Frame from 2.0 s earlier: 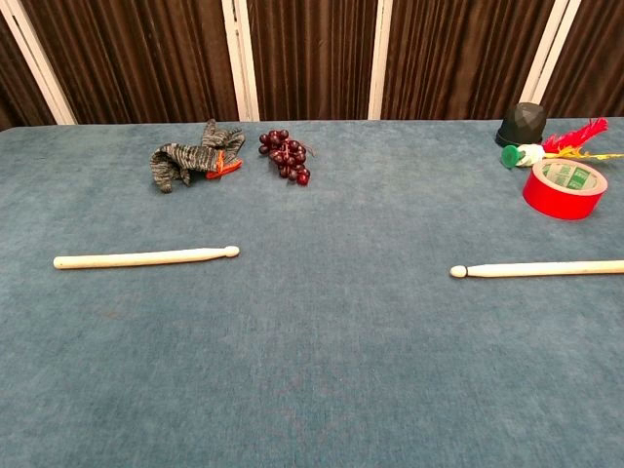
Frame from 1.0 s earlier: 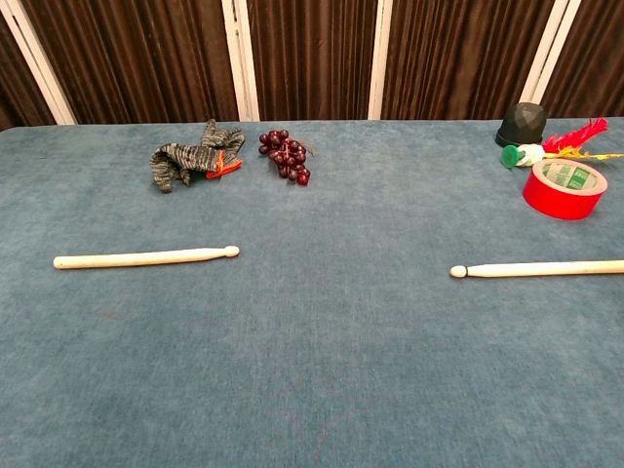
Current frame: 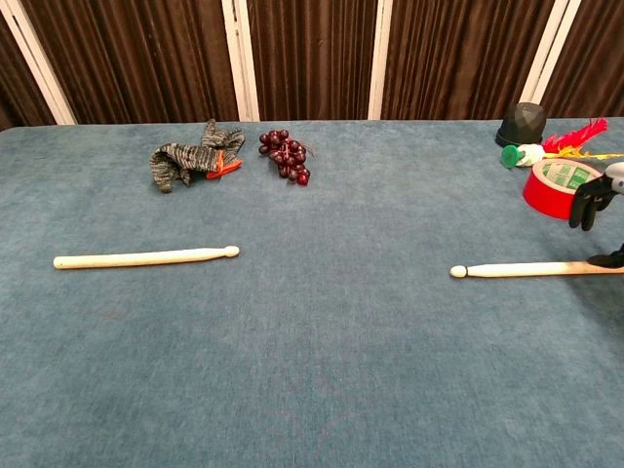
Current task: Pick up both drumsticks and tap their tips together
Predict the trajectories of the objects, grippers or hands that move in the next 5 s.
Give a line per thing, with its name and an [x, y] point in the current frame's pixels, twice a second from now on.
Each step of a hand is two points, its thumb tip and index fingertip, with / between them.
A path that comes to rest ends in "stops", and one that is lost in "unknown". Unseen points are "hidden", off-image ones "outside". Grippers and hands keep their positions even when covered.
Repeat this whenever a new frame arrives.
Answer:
wooden drumstick with black ring: [546, 268] [546, 268] [546, 268] [545, 268] [543, 266] [541, 265] [535, 256] [529, 232] [533, 191] [545, 155] [555, 144]
right robot hand: [589, 260]/[573, 226] [574, 277]/[567, 251] [562, 279]/[559, 256] [565, 275]/[564, 255] [556, 272]/[557, 258] [554, 273]/[556, 258] [550, 265]/[551, 250] [542, 242]/[544, 227] [550, 203]/[552, 187] [566, 169]/[569, 152] [575, 158]/[578, 141]

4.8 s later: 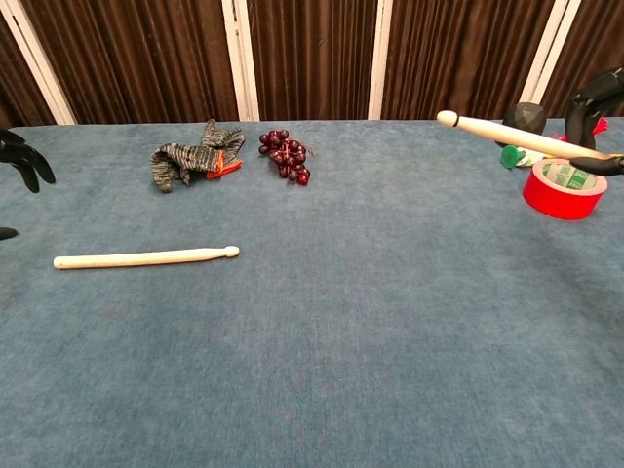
plain wooden drumstick: [146, 258] [146, 258] [146, 258] [146, 258] [146, 258] [146, 256] [142, 251] [133, 226] [130, 126] [163, 71] [222, 74]
wooden drumstick with black ring: [551, 147] [561, 138] [571, 137] [577, 144] [580, 146] [584, 144] [587, 141] [587, 132] [584, 95] [555, 76] [485, 55]
left robot hand: [17, 233]/[36, 191] [43, 259]/[55, 226] [77, 274]/[80, 249] [94, 273]/[92, 255] [102, 270]/[97, 256] [104, 267]/[96, 254] [102, 261]/[90, 249] [95, 241]/[80, 227] [79, 150]/[63, 134] [120, 113]/[108, 95] [178, 119]/[165, 106]
right robot hand: [571, 162]/[574, 144] [579, 153]/[583, 135] [590, 151]/[594, 134] [596, 157]/[600, 141] [598, 160]/[602, 143] [602, 158]/[605, 141] [604, 154]/[608, 138] [605, 145]/[609, 129] [596, 107]/[603, 91] [566, 89]/[572, 72] [500, 69]/[508, 53]

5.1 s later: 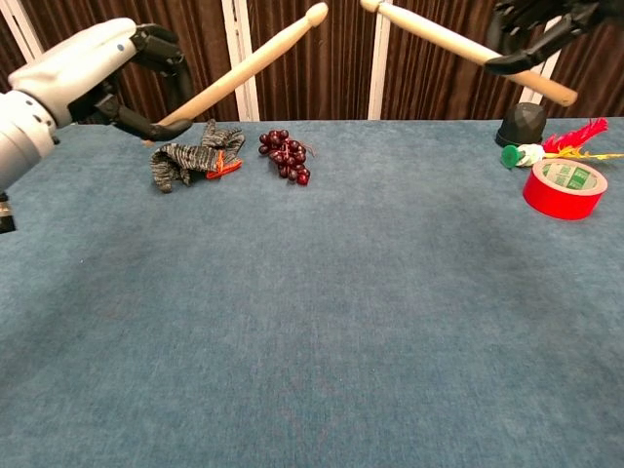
plain wooden drumstick: [235, 77] [273, 66] [321, 66] [330, 55] [309, 52] [311, 54] [317, 53] [284, 42] [185, 21] [88, 114] [73, 218]
wooden drumstick with black ring: [469, 51] [409, 53] [391, 31] [400, 38] [399, 35] [400, 35] [398, 34] [427, 49] [480, 86] [518, 180] [534, 260]
left robot hand: [190, 123]/[176, 110] [228, 117]/[214, 104] [287, 117]/[268, 108] [299, 107]/[281, 99] [278, 101]/[260, 94] [276, 107]/[257, 98] [284, 104]/[266, 97] [250, 97]/[234, 85] [155, 75]/[140, 55] [49, 144]/[34, 125] [34, 235]/[23, 219]
right robot hand: [486, 65]/[493, 49] [429, 68]/[436, 53] [403, 44]/[411, 28] [413, 53]/[422, 37] [410, 48]/[419, 32] [411, 47]/[420, 32] [409, 46]/[417, 31] [440, 62]/[448, 46] [492, 98]/[499, 83] [535, 190]/[534, 172] [557, 270]/[555, 254]

